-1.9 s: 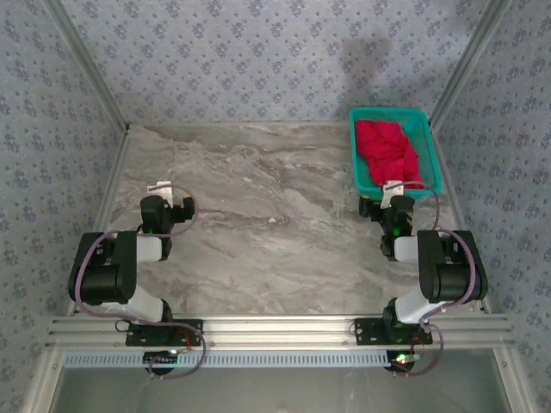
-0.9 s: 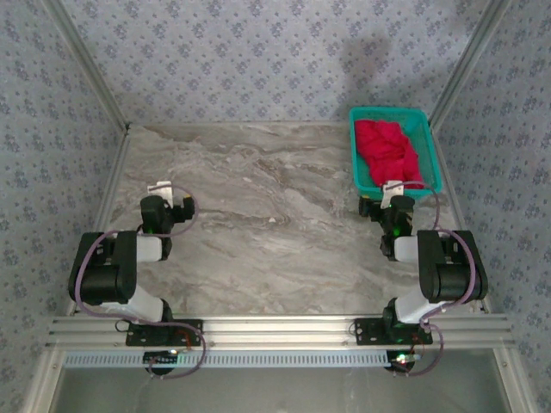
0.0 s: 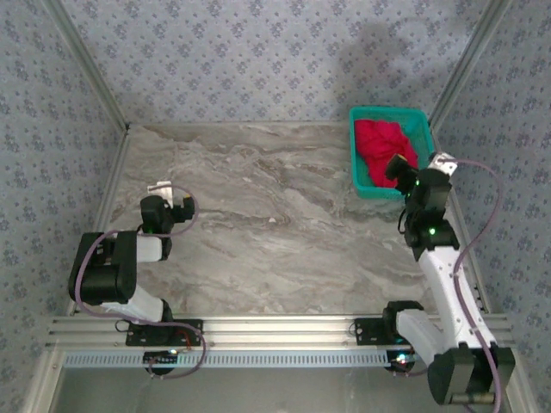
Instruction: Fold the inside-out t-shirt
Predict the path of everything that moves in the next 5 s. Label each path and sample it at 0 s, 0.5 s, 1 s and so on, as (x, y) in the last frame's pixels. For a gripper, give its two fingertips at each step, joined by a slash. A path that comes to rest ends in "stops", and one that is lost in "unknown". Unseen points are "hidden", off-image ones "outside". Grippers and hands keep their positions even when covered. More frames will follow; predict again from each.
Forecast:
red t-shirt: (387, 153) (387, 153) (387, 153) (382, 142) (361, 128) (305, 169) (285, 196) (285, 196) (280, 197) (265, 196) (253, 180)
robot's left gripper: (157, 198)/(186, 196) (163, 156)/(194, 147) (163, 199)/(185, 181) (160, 196)/(179, 179) (168, 191)/(186, 177) (171, 198)/(189, 185) (220, 233)/(241, 228) (248, 223)/(267, 220) (248, 215)/(248, 215) (193, 191)/(193, 191) (166, 165)/(166, 165)
robot's right gripper: (399, 159)/(429, 175) (407, 156)/(428, 174) (413, 175)/(413, 175) (394, 117)/(394, 117) (361, 26)/(361, 26) (235, 104)/(244, 103) (306, 152)/(325, 158) (322, 196)/(339, 203) (314, 207)/(332, 215) (320, 157)/(320, 158) (321, 135)/(321, 135)

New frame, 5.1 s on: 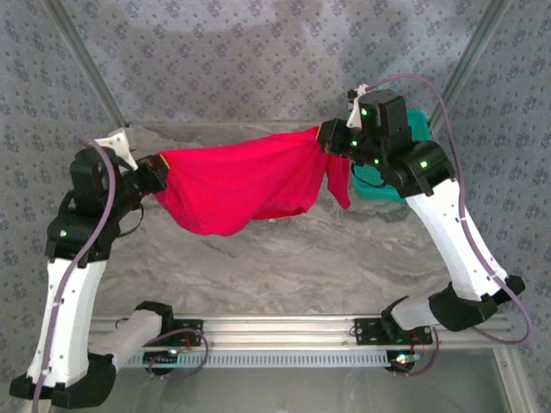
red t-shirt: (251, 177) (257, 200) (255, 195) (254, 195) (253, 194) (256, 179) (260, 162) (257, 169) (253, 196) (249, 223) (250, 223)
robot's left gripper: (162, 160)/(162, 160) (190, 176)/(195, 174) (221, 209)/(242, 210) (241, 234)/(261, 235) (256, 229)/(258, 229) (251, 183)/(251, 183) (219, 113)/(219, 113) (198, 112)/(198, 112) (201, 149)/(216, 146) (203, 213)/(223, 211) (214, 232)/(220, 231)
robot's right gripper: (322, 132)/(322, 132) (294, 138)/(300, 141) (304, 179)/(320, 183) (310, 212)/(324, 216) (309, 213)/(316, 215) (314, 176)/(314, 176) (325, 98)/(325, 98) (331, 95)/(331, 95) (297, 142)/(316, 148) (307, 206)/(320, 209) (296, 217)/(298, 217)

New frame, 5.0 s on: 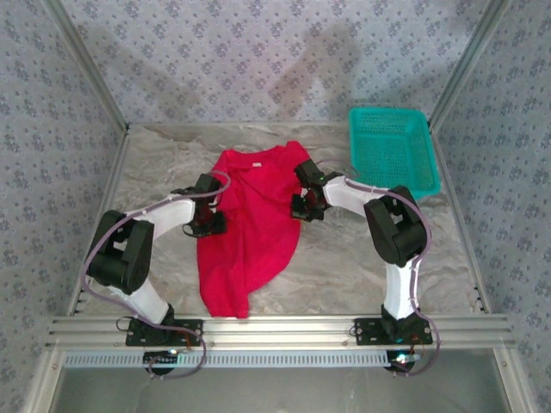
red t-shirt: (250, 223) (247, 220) (243, 217) (243, 216) (243, 216) (243, 216) (244, 216) (250, 215) (259, 222) (268, 229) (268, 229)
robot's left gripper: (214, 232)/(221, 231) (197, 214)/(197, 214) (192, 221)/(201, 218) (206, 235)/(216, 230) (204, 232)/(214, 227) (200, 217)/(208, 211) (206, 214)/(216, 209) (230, 250)/(239, 246) (208, 223)/(216, 218) (185, 223)/(195, 216) (180, 256)/(193, 246)
robot's right gripper: (296, 217)/(298, 218) (286, 187)/(286, 187) (246, 176)/(261, 178) (271, 218)/(279, 219) (271, 230)/(271, 230) (298, 225)/(298, 225) (249, 173)/(258, 173) (266, 184)/(274, 186) (298, 232)/(308, 233) (256, 187)/(269, 186) (240, 195)/(251, 193)

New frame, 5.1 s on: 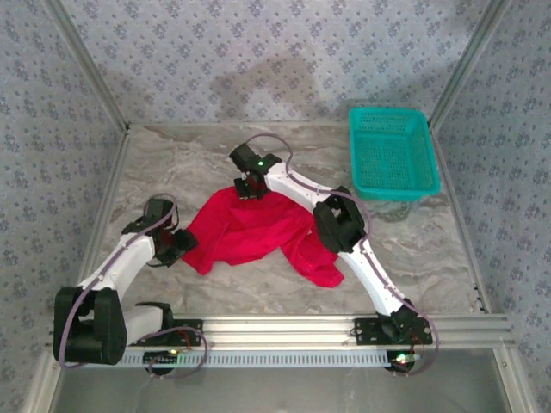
red t-shirt: (268, 229) (268, 226) (277, 219) (278, 219) (273, 166) (254, 127) (255, 168) (265, 194) (265, 194) (264, 193) (258, 190)
robot's left gripper: (179, 256)/(193, 246) (176, 250)/(189, 239) (175, 241)/(187, 229) (188, 236)/(195, 227) (165, 128)/(165, 128) (103, 82)/(103, 82) (159, 200)/(159, 200) (162, 209)/(162, 209) (163, 209)/(163, 209) (164, 210)/(164, 210) (157, 192)/(157, 192)
robot's right gripper: (245, 194)/(251, 193) (268, 161)/(269, 161) (307, 151)/(307, 151) (301, 151)/(301, 151) (329, 98)/(329, 98) (378, 40)/(378, 40) (319, 163)/(320, 163) (273, 185)/(289, 186) (275, 212)/(291, 206) (288, 208)/(290, 207) (300, 168)/(301, 168)

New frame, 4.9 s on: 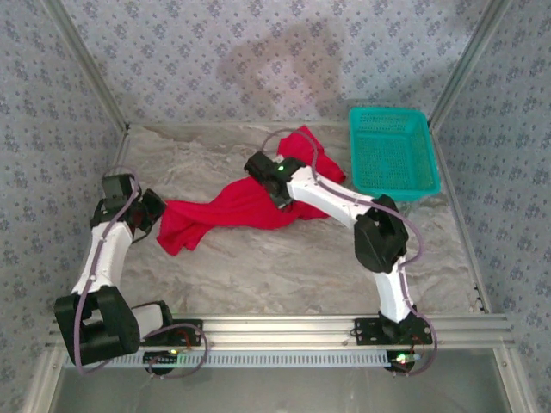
red t-shirt: (264, 192) (241, 181) (229, 137) (250, 161) (241, 219) (246, 221) (248, 222) (255, 212) (270, 218) (269, 215) (266, 210)
robot's left gripper: (162, 206)/(162, 206) (146, 159)/(146, 159) (93, 86)/(93, 86) (37, 87)/(37, 87) (125, 136)/(125, 136) (143, 179)/(156, 164) (191, 214)/(205, 204) (215, 232)/(227, 222) (285, 249)/(300, 246) (246, 204)/(257, 198) (217, 195)/(225, 189)
robot's right gripper: (295, 191)/(295, 191) (324, 119)/(324, 119) (367, 54)/(368, 54) (445, 57)/(445, 57) (335, 71)/(335, 71) (295, 128)/(317, 134) (281, 205)/(300, 208) (277, 162)/(294, 167) (259, 145)/(276, 153) (287, 184)/(306, 188) (283, 162)/(301, 165)

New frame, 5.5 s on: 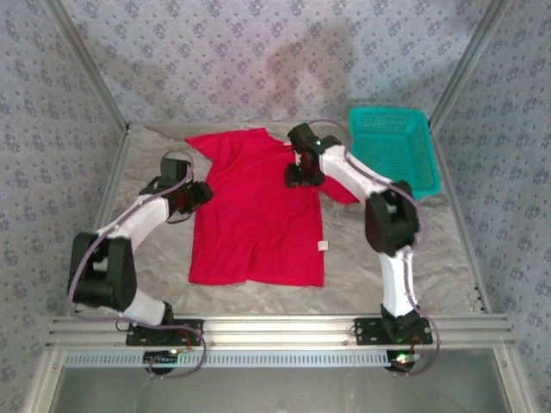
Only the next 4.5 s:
red t-shirt: (263, 205) (263, 205) (263, 205) (263, 205) (265, 202) (269, 197) stops
robot's left gripper: (200, 201)/(209, 195) (206, 230)/(216, 224) (203, 241)/(214, 236) (196, 249)/(205, 245) (189, 248)/(199, 243) (211, 240)/(222, 239) (248, 252)/(260, 262) (241, 246)/(254, 254) (266, 245)/(279, 255) (274, 249)/(275, 250)
robot's right gripper: (291, 184)/(306, 183) (293, 264)/(307, 256) (275, 270)/(289, 261) (248, 247)/(264, 242) (249, 248)/(257, 247) (254, 233)/(254, 233) (264, 214)/(264, 214) (301, 236)/(316, 236) (313, 240)/(326, 241) (314, 238)/(321, 239)

